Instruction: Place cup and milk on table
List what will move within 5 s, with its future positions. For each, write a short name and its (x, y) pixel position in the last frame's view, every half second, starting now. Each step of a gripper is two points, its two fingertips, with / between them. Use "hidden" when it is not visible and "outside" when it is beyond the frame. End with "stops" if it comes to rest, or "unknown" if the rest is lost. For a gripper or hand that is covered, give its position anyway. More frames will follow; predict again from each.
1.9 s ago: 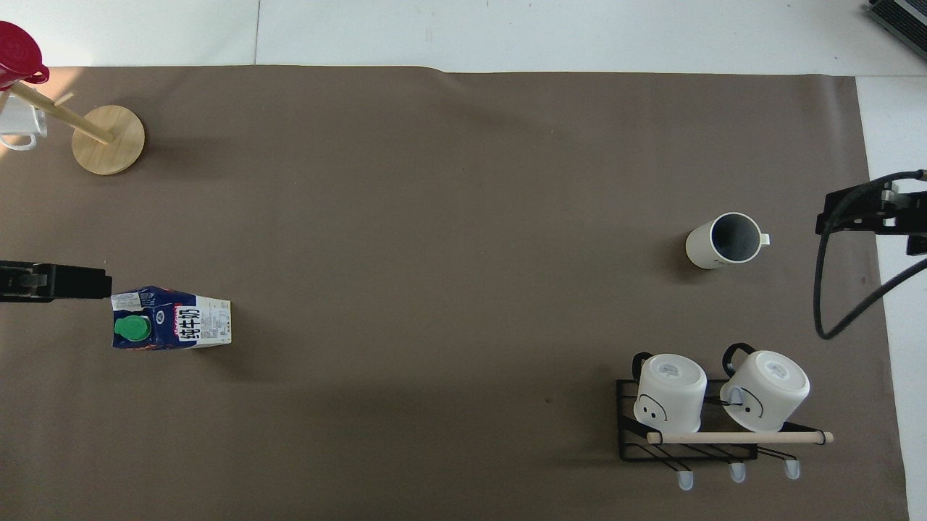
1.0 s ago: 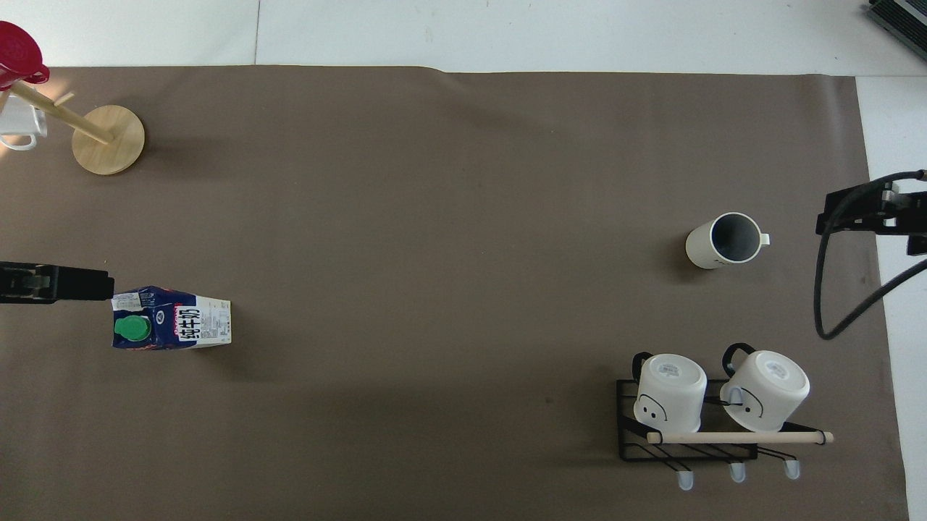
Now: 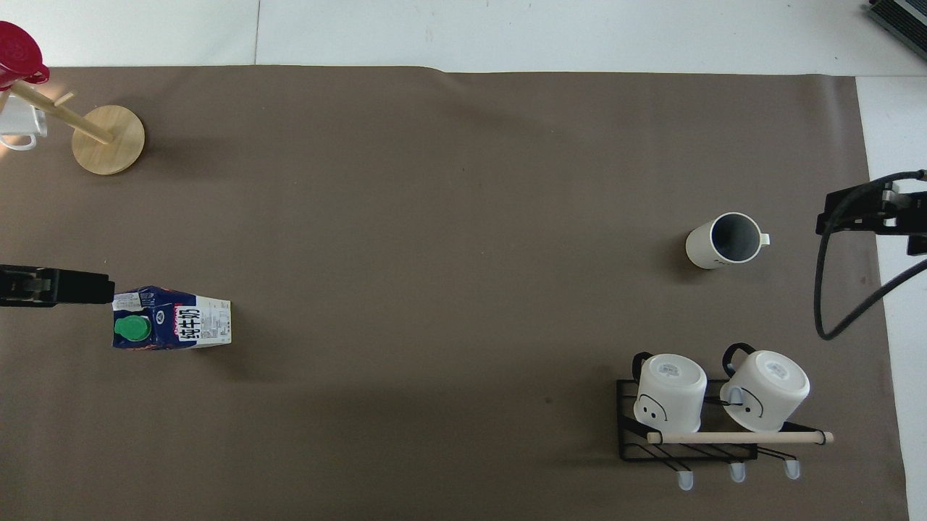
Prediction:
white cup with dark interior: (726, 240) (726, 240) (726, 240) (726, 240) (726, 240) (726, 240) (726, 240) (726, 240) (726, 240) (727, 240) (709, 227)
robot's left gripper: (103, 291)/(16, 291) (108, 293)/(21, 292) (126, 297)/(40, 290) (125, 297)/(39, 290) (120, 296)/(33, 290) (120, 296)/(34, 290) (147, 310)/(69, 305) (159, 324)/(88, 317) (162, 324)/(94, 318) (162, 325)/(94, 318) (170, 322)/(104, 316)
robot's right gripper: (909, 244)/(824, 225) (911, 244)/(825, 225) (909, 241)/(824, 225) (900, 227)/(816, 216) (868, 218)/(790, 210) (813, 231)/(747, 227) (777, 225)/(717, 222) (753, 231)/(698, 230) (736, 243)/(686, 241) (711, 244)/(698, 244) (690, 224)/(688, 224)

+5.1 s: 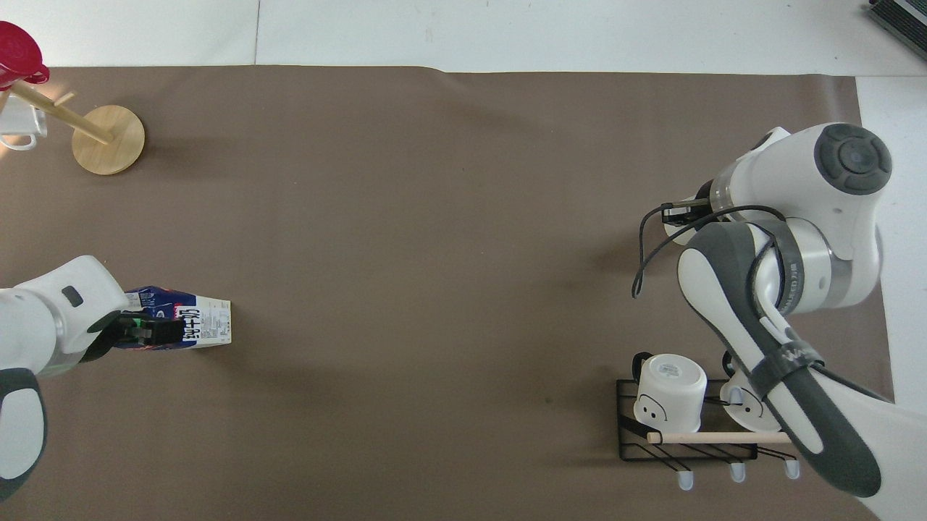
white cup with dark interior: (705, 224) (617, 232) hidden hidden hidden hidden hidden (419, 314) stops
blue milk carton with green cap: (171, 318) (171, 318) (169, 318) (164, 316) (157, 311) (197, 301) (215, 303) (239, 307) (285, 307) (312, 307) (316, 310)
robot's left gripper: (173, 324)/(108, 318) (166, 326)/(106, 319) (158, 323)/(114, 317) (147, 314)/(113, 309) (152, 305)/(116, 301) (188, 301)/(153, 301) (209, 301)/(175, 302) (250, 309)/(216, 311) (295, 307)/(264, 311) (316, 300)/(288, 303) (318, 306)/(290, 309)
robot's right gripper: (679, 221)/(677, 221) (590, 229)/(588, 230) (499, 277)/(496, 277) (429, 299)/(426, 300) (404, 309)/(401, 309) (407, 316)/(394, 316) (446, 292)/(389, 290) (573, 267)/(508, 258) (695, 237)/(628, 226) (780, 233)/(706, 221) (797, 246)/(719, 239)

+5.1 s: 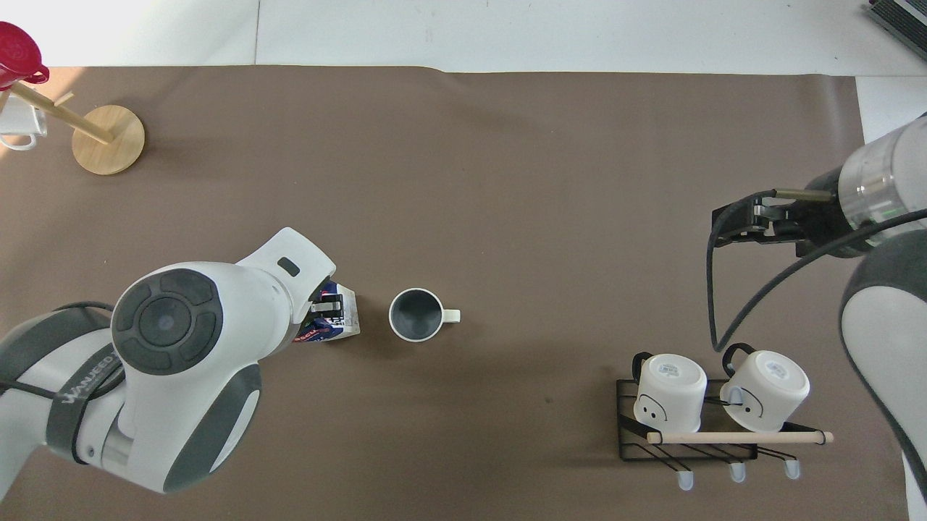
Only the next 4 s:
blue milk carton with green cap: (316, 311) (328, 316) stops
robot's left gripper: (323, 308)/(295, 311) (336, 315)/(309, 318) (333, 314)/(306, 317) (342, 314)/(297, 319) (340, 309)/(270, 317) (236, 282)/(147, 290) (140, 282)/(48, 286) (120, 281)/(27, 287) (114, 280)/(21, 287)
robot's right gripper: (798, 246)/(720, 239) (806, 245)/(727, 237) (813, 244)/(735, 235) (821, 244)/(743, 234) (822, 244)/(743, 234) (821, 244)/(743, 234) (821, 244)/(743, 234) (845, 244)/(768, 230) (841, 244)/(763, 230)

